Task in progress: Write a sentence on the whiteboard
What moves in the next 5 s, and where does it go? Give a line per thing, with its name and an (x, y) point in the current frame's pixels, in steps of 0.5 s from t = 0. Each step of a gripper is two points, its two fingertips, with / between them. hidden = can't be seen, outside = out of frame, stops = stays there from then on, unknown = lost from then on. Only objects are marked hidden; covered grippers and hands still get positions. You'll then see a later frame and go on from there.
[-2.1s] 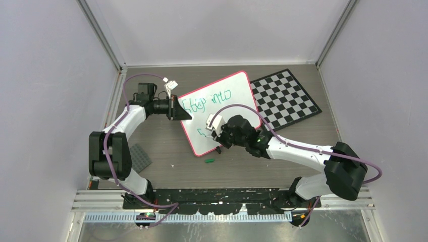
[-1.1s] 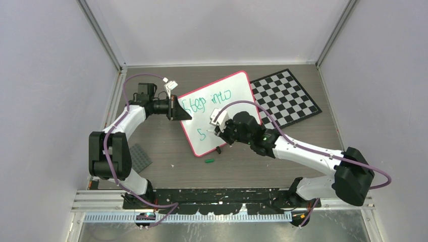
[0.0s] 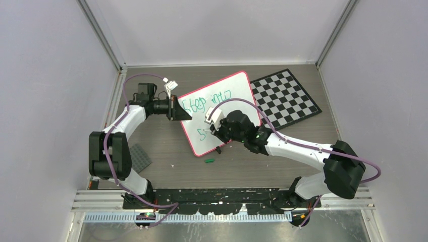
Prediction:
green marker pen: (213, 132) (217, 137) (218, 133) (219, 134) (220, 135) (223, 134) (226, 131) (226, 130) (222, 132) stops
robot's right gripper: (213, 131)/(214, 130) (217, 137)/(218, 135) (219, 132)/(220, 131) (219, 129)/(220, 128) (221, 136)/(222, 134) (223, 134)/(224, 132) (226, 130)/(227, 129) (227, 130)/(228, 128) (221, 132)/(222, 130) (218, 129)/(219, 128) (219, 129)/(220, 127)

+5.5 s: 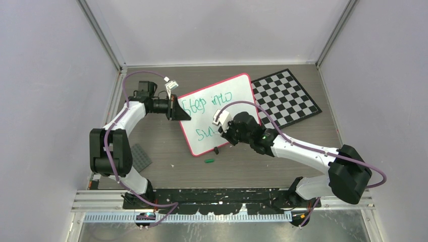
green marker pen: (221, 135) (220, 132) (220, 131) (222, 128) (221, 129) (224, 134) (223, 132) (222, 129) (223, 127) (226, 127) (229, 127)
robot's right gripper: (223, 134)/(223, 132) (220, 131)/(221, 129) (221, 129)/(222, 128) (222, 126)/(223, 124) (222, 127)/(223, 126) (226, 132)/(227, 130) (225, 131)/(226, 129) (224, 128)/(226, 126) (225, 126)/(226, 124) (228, 126)/(229, 124) (230, 126)/(231, 124)

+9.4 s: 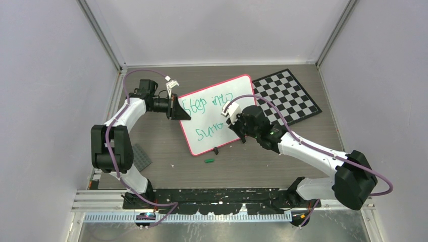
green marker pen: (229, 126) (231, 130) (233, 130) (233, 126) (234, 129) (235, 128) (235, 127) (235, 128) (237, 124) stops
robot's right gripper: (231, 126)/(232, 124) (233, 128)/(234, 127) (235, 128)/(236, 127) (235, 124)/(236, 123) (238, 129)/(239, 127) (238, 126)/(239, 125) (239, 125)/(240, 123) (240, 127)/(241, 126) (240, 121)/(241, 120) (242, 125)/(243, 123) (245, 125)/(246, 124)

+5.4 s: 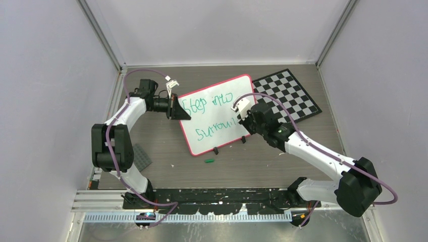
green marker pen: (239, 122) (239, 121) (239, 126) (239, 123) (240, 116) (243, 118) (246, 123) (248, 126) (245, 126) (248, 124) (251, 122)
robot's left gripper: (191, 118)/(191, 118) (191, 118)/(191, 118) (191, 118)/(191, 119) (191, 118)/(191, 119) (191, 118)/(191, 119) (191, 118)/(191, 119) (191, 118)/(191, 119) (191, 118)/(191, 119) (191, 118)/(191, 118) (188, 120)/(190, 122) (160, 103)/(167, 105)
robot's right gripper: (245, 121)/(246, 120) (243, 120)/(244, 119) (244, 124)/(245, 123) (245, 122)/(246, 121) (245, 113)/(246, 111) (246, 120)/(248, 119) (249, 126)/(250, 124) (252, 125)/(253, 124) (251, 125)/(252, 124) (251, 124)/(253, 123) (252, 121)/(253, 120)

